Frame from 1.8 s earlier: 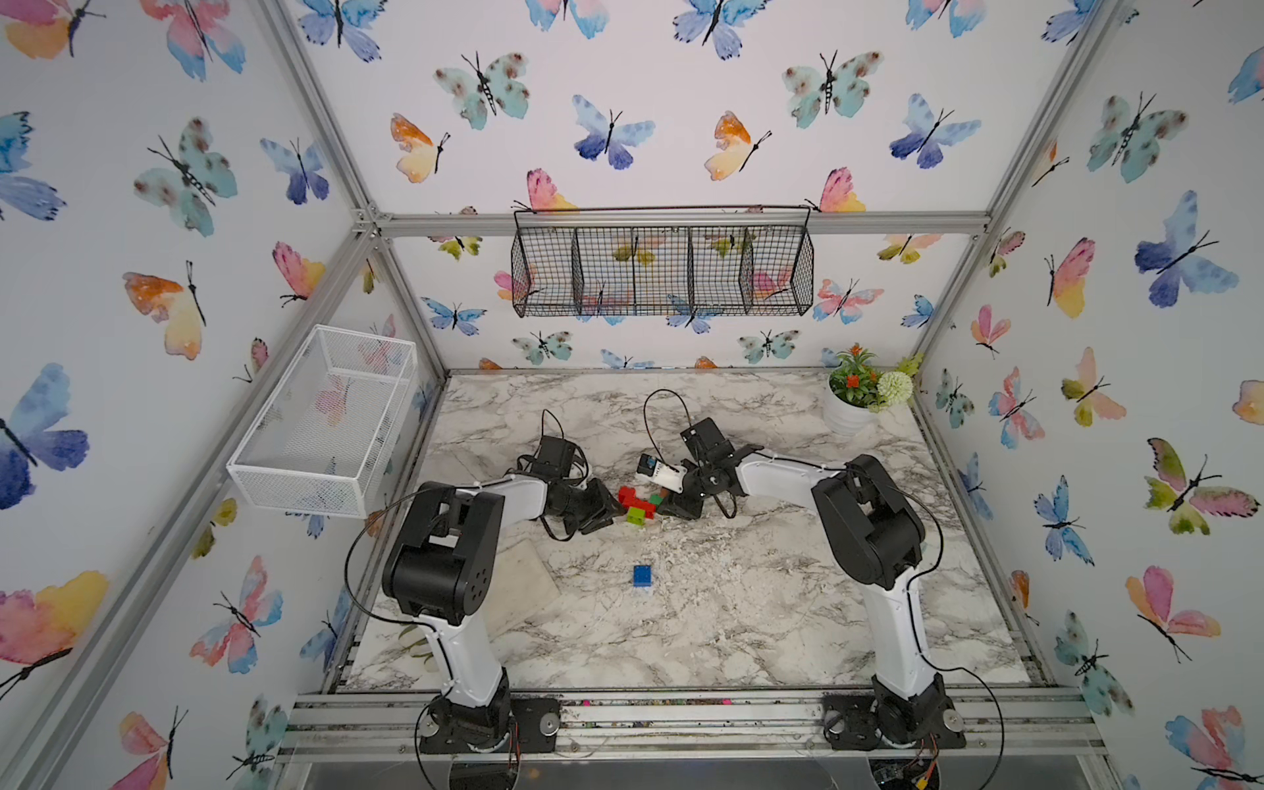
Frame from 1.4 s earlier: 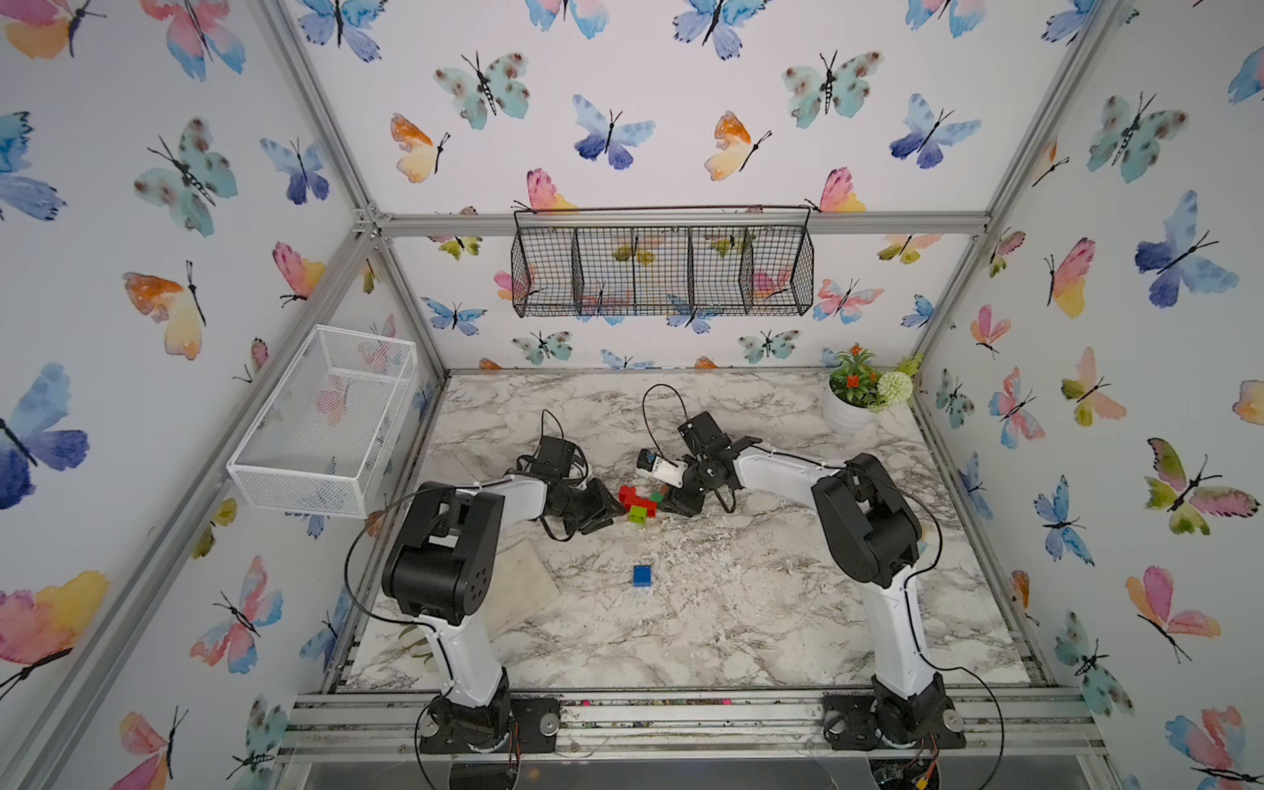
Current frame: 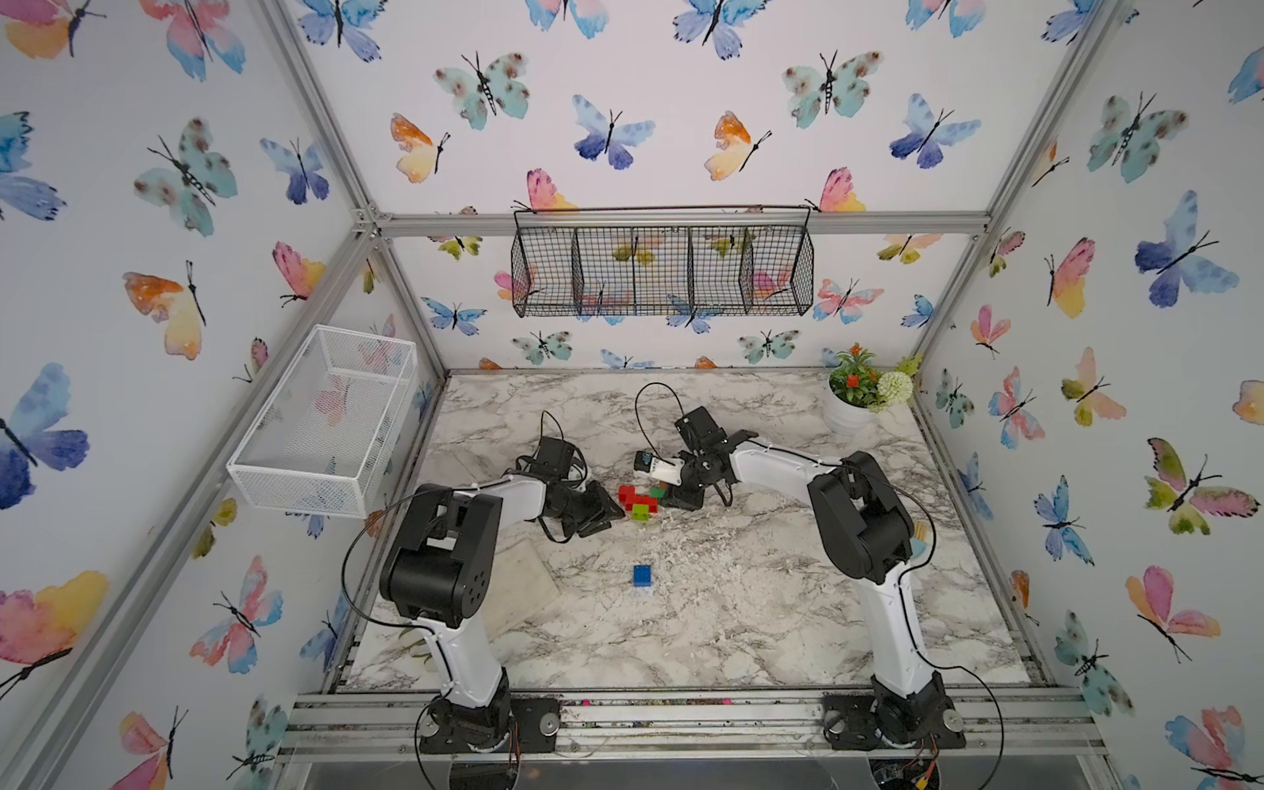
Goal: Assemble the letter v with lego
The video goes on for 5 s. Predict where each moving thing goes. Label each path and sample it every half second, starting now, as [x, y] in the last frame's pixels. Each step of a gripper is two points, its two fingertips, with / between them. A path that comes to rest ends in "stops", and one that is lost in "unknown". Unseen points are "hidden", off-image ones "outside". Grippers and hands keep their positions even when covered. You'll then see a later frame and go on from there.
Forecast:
robot's left gripper: [611, 524]/[623, 514] [611, 524]/[623, 514] [611, 524]/[624, 514] [611, 524]/[624, 514] [613, 521]/[626, 512] [613, 521]/[626, 512] [613, 522]/[626, 512] [612, 527]/[625, 517] [606, 535]/[623, 523] [609, 484]/[632, 470] [627, 505]/[644, 492]
robot's right gripper: [661, 502]/[665, 481] [660, 502]/[663, 479] [658, 501]/[660, 481] [657, 504]/[660, 479] [656, 506]/[656, 482] [656, 504]/[656, 483] [656, 503]/[656, 482] [656, 510]/[658, 478] [674, 469]/[705, 435] [683, 497]/[723, 486] [682, 525]/[719, 519]

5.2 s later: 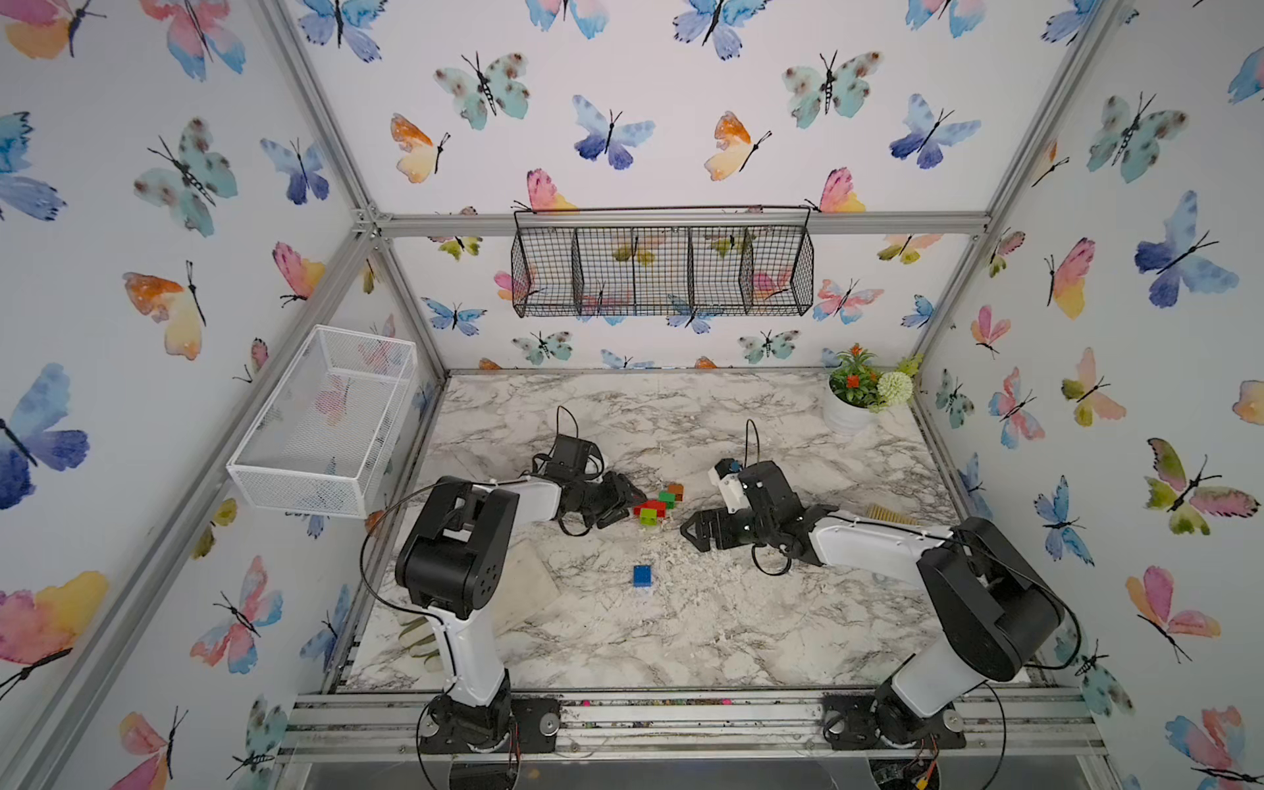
blue lego brick: [642, 575] [642, 575] [642, 575] [640, 559] [642, 539] [650, 535] [650, 534] [648, 528] [651, 497] [682, 485] [696, 493]
robot's left gripper: [628, 511]/[645, 497] [621, 530]/[656, 518] [630, 578]/[658, 573] [633, 573]/[646, 570] [644, 540]/[653, 537] [649, 530]/[658, 528] [648, 529]/[657, 526] [643, 526]/[654, 522] [577, 512]/[602, 496] [599, 496]/[622, 483] [620, 499]/[637, 489]
robot's right gripper: [683, 528]/[718, 522] [689, 522]/[725, 515] [697, 533]/[734, 524] [691, 568]/[711, 535] [681, 559]/[688, 511] [657, 551]/[662, 511] [647, 543]/[652, 521] [644, 537]/[648, 521] [643, 504]/[653, 493] [675, 485]/[688, 481] [694, 494]/[708, 491]

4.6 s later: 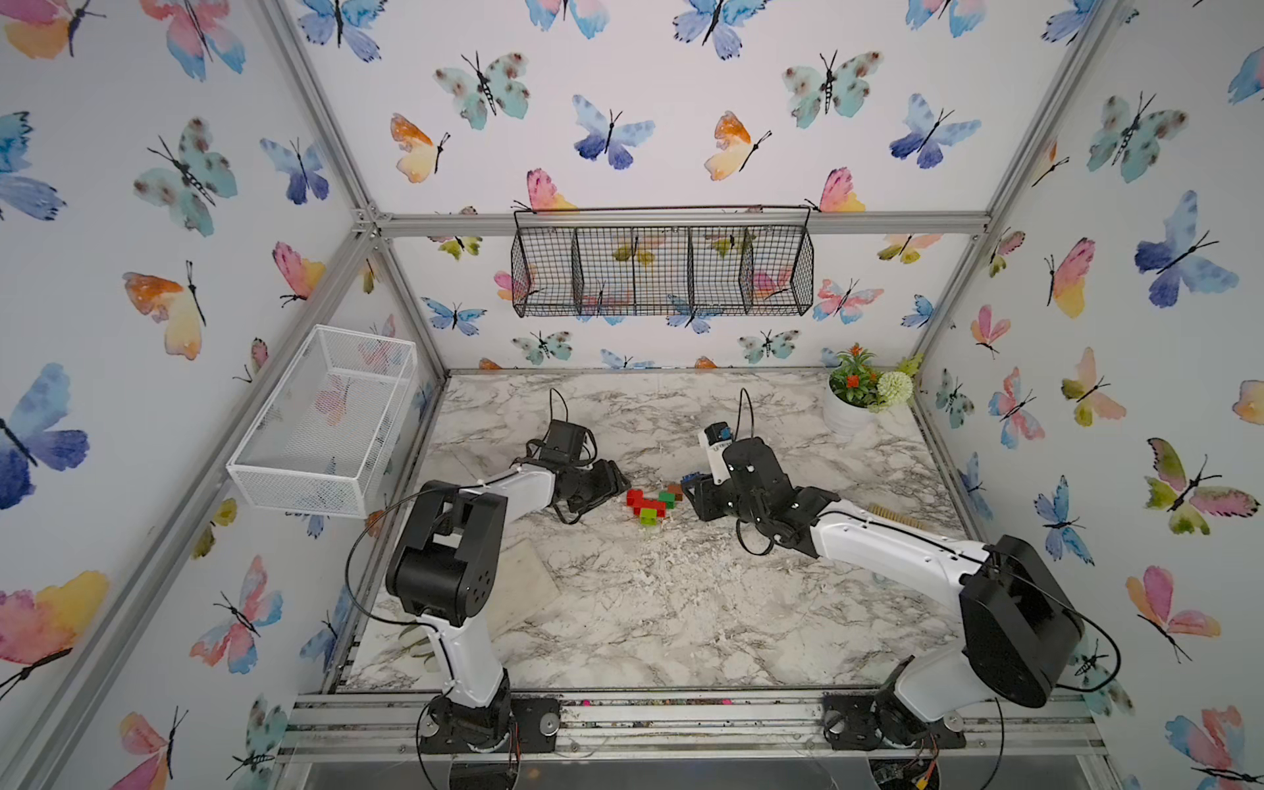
blue lego brick: [689, 484] [697, 496] [695, 498] [695, 498] [685, 494] hidden hidden hidden [622, 541] stops
robot's left gripper: [605, 497]/[628, 484] [623, 501]/[639, 492] [635, 514]/[650, 506] [652, 520]/[666, 512] [603, 505]/[627, 489] [550, 521]/[577, 499] [551, 525]/[578, 504] [553, 529]/[580, 507] [596, 538]/[629, 522] [609, 550]/[640, 534] [618, 545]/[635, 537]
robot's right gripper: [684, 485]/[698, 482] [694, 495]/[708, 492] [692, 497]/[706, 495] [692, 498]/[706, 495] [664, 488]/[678, 486] [606, 529]/[620, 525] [611, 545]/[626, 542] [601, 549]/[633, 540] [655, 534]/[694, 524] [685, 527]/[719, 520] [687, 536]/[718, 529]

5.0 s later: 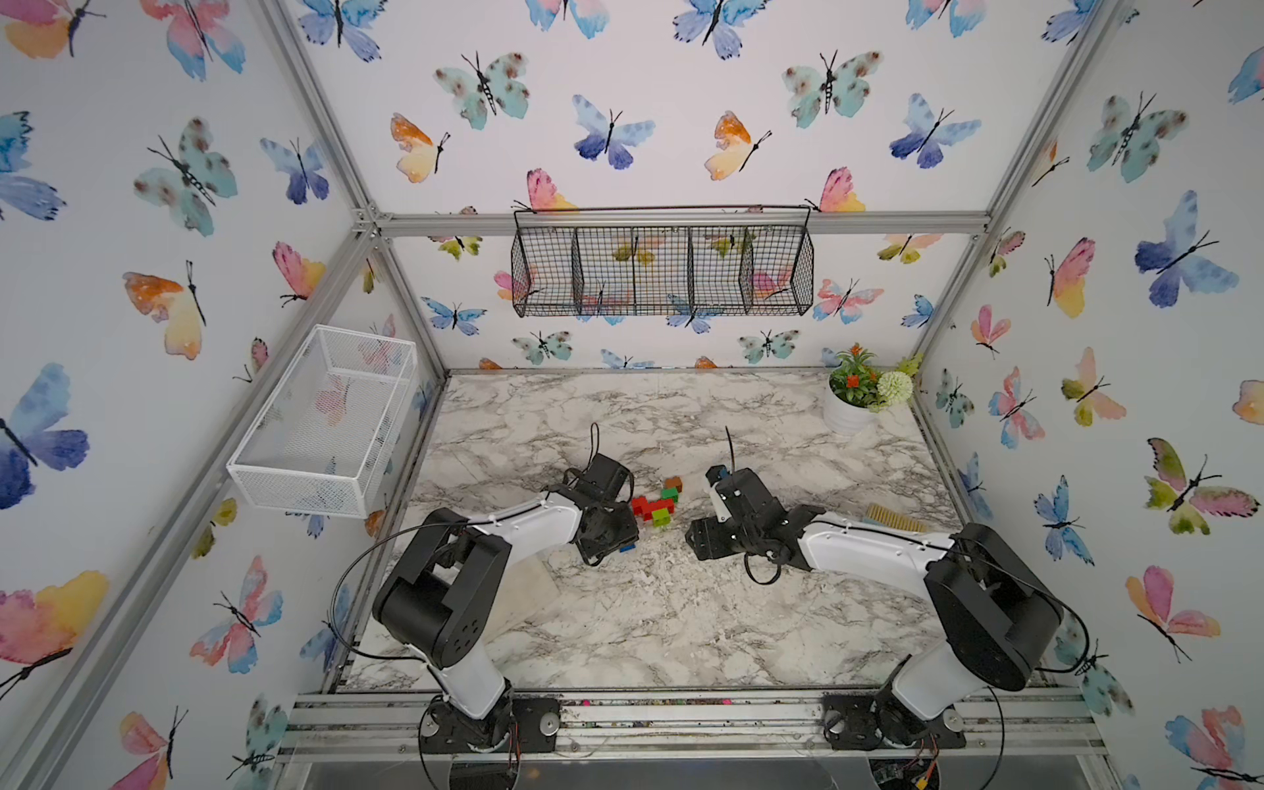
blue lego brick: [624, 541] [618, 535] [620, 490] [622, 496] [625, 497] [626, 498] [626, 496] hidden hidden hidden hidden
robot's left gripper: [618, 545]/[635, 537] [611, 537]/[626, 531] [612, 489]/[627, 486] [613, 497]/[627, 494] [618, 495]/[634, 490] [612, 498]/[643, 489] [595, 462]/[634, 466] [603, 464]/[631, 481] [608, 478]/[634, 497] stops
robot's right gripper: [687, 536]/[718, 529] [688, 535]/[717, 529] [684, 537]/[713, 531] [673, 533]/[701, 527] [667, 526]/[694, 521] [663, 522]/[690, 517] [660, 519]/[685, 514] [657, 519]/[681, 513] [654, 519]/[678, 512] [657, 519]/[678, 510] [661, 511]/[679, 501]

